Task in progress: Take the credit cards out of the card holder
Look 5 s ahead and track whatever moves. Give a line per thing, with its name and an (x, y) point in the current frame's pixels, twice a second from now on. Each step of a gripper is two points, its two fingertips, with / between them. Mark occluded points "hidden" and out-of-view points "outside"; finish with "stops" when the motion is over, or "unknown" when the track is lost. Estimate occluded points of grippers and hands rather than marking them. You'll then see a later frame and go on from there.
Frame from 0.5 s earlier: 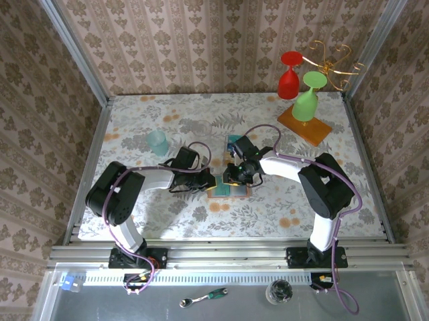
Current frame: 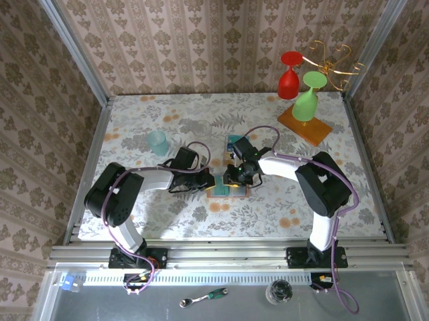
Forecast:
teal credit card: (221, 185) (220, 185) (220, 185) (225, 184) (230, 183) (233, 180) (239, 171) (243, 156) (242, 144) (240, 136) (239, 137)
robot's left gripper: (215, 184)/(215, 184) (213, 184)/(213, 184) (213, 184)/(214, 184) (213, 184)/(214, 184) (214, 183)/(214, 183) (215, 182)/(215, 182) (215, 181)/(215, 181) (210, 180)/(211, 180) (205, 178)/(206, 178) (202, 178)/(203, 178) (200, 176)/(200, 176)
robot's right gripper: (225, 183)/(230, 184) (224, 182)/(228, 182) (225, 182)/(227, 182) (232, 180)/(233, 180) (235, 176)/(235, 176) (238, 175)/(238, 175) (241, 168)/(241, 168) (244, 153)/(244, 153) (241, 136)/(242, 135) (240, 131)/(240, 131) (239, 137)/(239, 136)

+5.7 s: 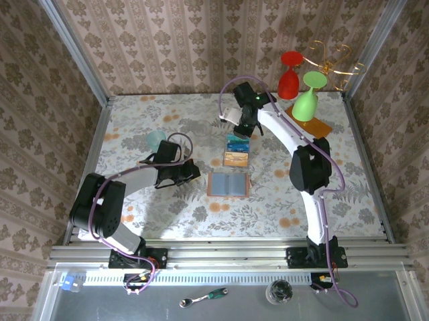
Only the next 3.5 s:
robot's left gripper: (200, 175)/(200, 175) (188, 172)/(192, 170) (162, 170)/(180, 162) (133, 161)/(155, 154) (127, 156)/(149, 153) (129, 155)/(152, 154) stops
robot's right gripper: (240, 134)/(242, 129) (252, 147)/(259, 139) (269, 158)/(290, 147) (282, 151)/(305, 147) (287, 151)/(310, 151) (287, 147)/(310, 147) stops

